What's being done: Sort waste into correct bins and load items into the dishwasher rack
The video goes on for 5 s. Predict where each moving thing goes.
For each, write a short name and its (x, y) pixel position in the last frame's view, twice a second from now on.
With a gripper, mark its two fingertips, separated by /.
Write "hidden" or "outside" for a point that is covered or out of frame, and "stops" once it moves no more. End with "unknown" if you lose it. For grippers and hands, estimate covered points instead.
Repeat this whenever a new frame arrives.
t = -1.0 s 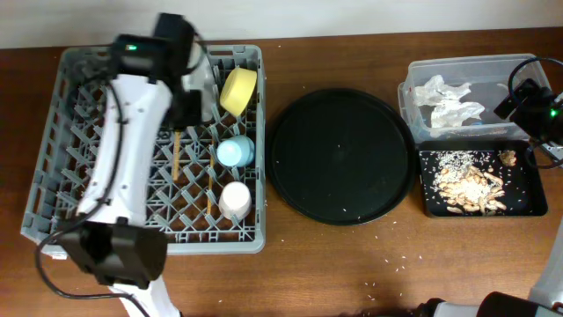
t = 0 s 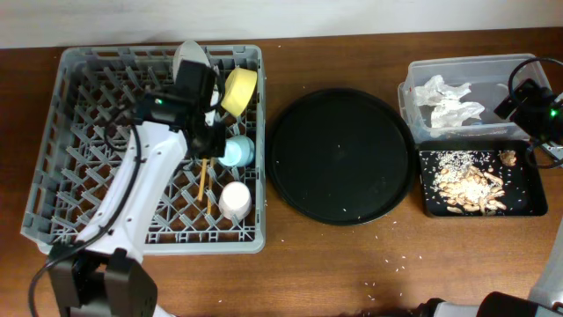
wooden chopstick: (205, 155) (207, 161) (210, 164) (208, 163) (204, 166) (199, 170) stops
robot's left gripper: (206, 149)/(206, 149) (207, 159)/(207, 159) (194, 153)/(218, 153) (194, 149)/(210, 148) (190, 153)/(206, 154) (169, 111)/(203, 113) (160, 108)/(210, 110) stops
robot's right gripper: (502, 105)/(543, 139) (502, 105)/(542, 139) (502, 105)/(542, 139) (502, 105)/(542, 139) (502, 105)/(542, 139) (502, 105)/(543, 139) (502, 105)/(542, 139) (429, 91)/(482, 105) (404, 155)/(454, 152) (385, 193)/(429, 187) (384, 195)/(427, 189)

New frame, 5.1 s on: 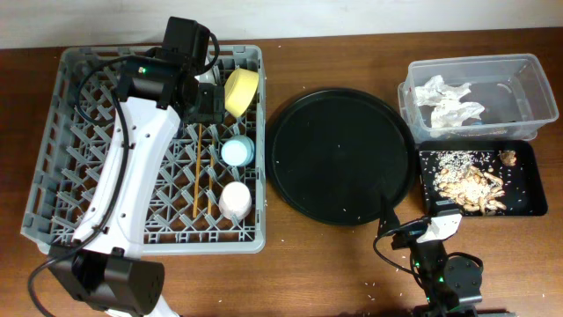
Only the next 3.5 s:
robot's left gripper: (160, 108)/(210, 110) (162, 98)/(211, 100) (128, 156)/(181, 153) (134, 199)/(185, 198) (140, 202)/(190, 203) stops

